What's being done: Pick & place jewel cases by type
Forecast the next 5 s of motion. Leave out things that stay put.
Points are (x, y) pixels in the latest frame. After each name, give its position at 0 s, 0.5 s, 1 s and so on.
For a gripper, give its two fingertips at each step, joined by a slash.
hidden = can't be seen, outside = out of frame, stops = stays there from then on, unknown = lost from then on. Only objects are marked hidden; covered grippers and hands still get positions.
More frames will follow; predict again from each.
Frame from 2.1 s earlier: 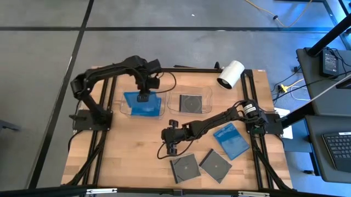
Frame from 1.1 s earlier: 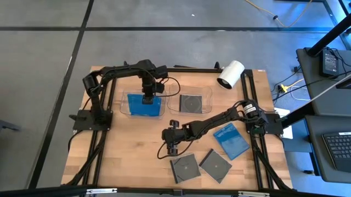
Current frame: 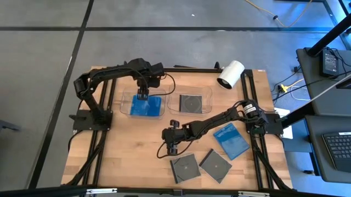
robot's left gripper: (145, 86)/(144, 92) (142, 70)/(144, 77) (146, 70)/(150, 78) (154, 107)/(157, 115) (155, 131)/(156, 139) (161, 137)/(162, 145) (165, 145)/(164, 152) (169, 148)/(168, 154) (169, 145)/(168, 152) (169, 149)/(167, 156) (168, 151)/(167, 157)
robot's right gripper: (164, 143)/(165, 137) (164, 143)/(165, 137) (165, 143)/(165, 137) (167, 144)/(167, 138) (170, 141)/(170, 134) (186, 142)/(187, 136) (192, 158)/(192, 151) (200, 172)/(200, 165) (200, 178)/(200, 168) (198, 182)/(198, 171) (200, 183)/(202, 173)

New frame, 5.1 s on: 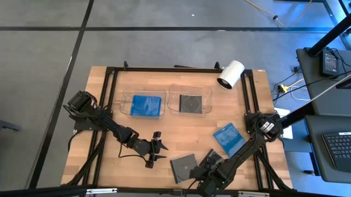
black CD jewel case: (185, 169) (182, 167) (179, 165) (176, 163) (173, 161) stops
robot's left gripper: (169, 151)/(167, 157) (168, 151)/(166, 158) (164, 152)/(162, 159) (159, 150)/(156, 156) (156, 157)/(153, 163) (155, 162)/(153, 168) (156, 160)/(153, 168) (156, 158)/(153, 169) (159, 154)/(157, 165) (160, 155)/(159, 164) (160, 156)/(159, 166)
robot's right gripper: (201, 183)/(202, 172) (200, 181)/(202, 171) (194, 172)/(196, 162) (188, 164)/(191, 154) (186, 162)/(188, 153) (186, 163)/(188, 154) (186, 164)/(188, 154) (186, 164)/(187, 154) stops

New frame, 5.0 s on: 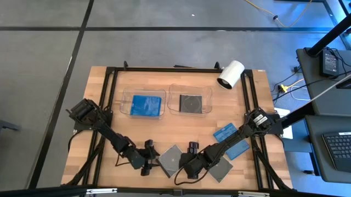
robot's left gripper: (160, 156)/(159, 166) (161, 156)/(161, 165) (162, 157)/(162, 166) (164, 158)/(164, 167) (165, 158)/(166, 167) (167, 157)/(168, 165) (170, 153)/(170, 162) (170, 153)/(170, 163) (173, 153)/(173, 162) (174, 156)/(172, 165) (171, 153)/(168, 163)

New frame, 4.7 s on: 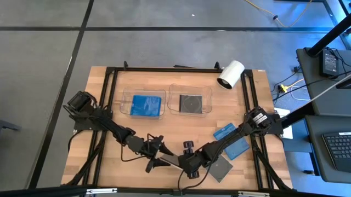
black CD jewel case: (173, 162) (173, 159) (173, 158) (173, 158) (174, 157) (174, 156) (174, 156) (174, 155) (176, 148) (181, 133) (188, 115)
robot's left gripper: (174, 156)/(171, 165) (167, 151)/(163, 161) (162, 149)/(159, 158) (163, 150)/(161, 157) (163, 155)/(162, 157) (163, 154)/(162, 156) (163, 154)/(162, 155) (163, 154)/(162, 155) (162, 151)/(162, 152) (165, 131)/(165, 132) (172, 112)/(171, 114)
robot's right gripper: (183, 164)/(182, 158) (183, 162)/(182, 156) (183, 161)/(182, 155) (183, 161)/(182, 155) (183, 161)/(182, 155) (183, 161)/(182, 155) (183, 161)/(183, 155) (188, 160)/(187, 154) (193, 154)/(193, 148) (203, 148)/(204, 142) (202, 146)/(204, 140)

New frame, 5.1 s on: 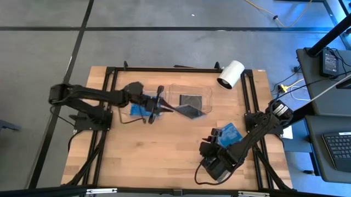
black CD jewel case: (189, 112) (191, 104) stops
robot's left gripper: (174, 109)/(174, 110) (179, 99)/(179, 100) (181, 98)/(181, 99) stops
robot's right gripper: (201, 144)/(203, 139) (201, 143)/(203, 138) (198, 134)/(201, 129) (196, 124)/(199, 120) (200, 113)/(203, 109) (209, 109)/(213, 104) (207, 110)/(209, 105) (203, 108)/(208, 100) (199, 107)/(203, 100) stops

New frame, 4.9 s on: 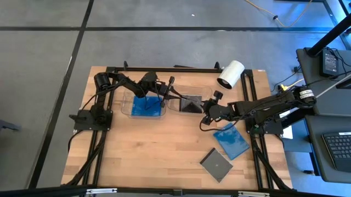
robot's left gripper: (182, 97)/(182, 99) (182, 97)/(182, 98) (183, 91)/(181, 96) (179, 83)/(177, 89) (166, 97)/(161, 104) (164, 105)/(164, 112) (160, 116)/(160, 122) (158, 119)/(158, 126) (158, 119)/(158, 126) (159, 121)/(159, 128) (163, 128)/(162, 134)
robot's right gripper: (200, 105)/(201, 102) (200, 104)/(201, 103) (200, 104)/(201, 103) (200, 101)/(201, 100) (200, 99)/(201, 97) (194, 101)/(195, 99) (194, 103)/(194, 101) (193, 108)/(194, 104) (194, 109)/(195, 105) (201, 137)/(202, 132) (215, 158)/(216, 153)

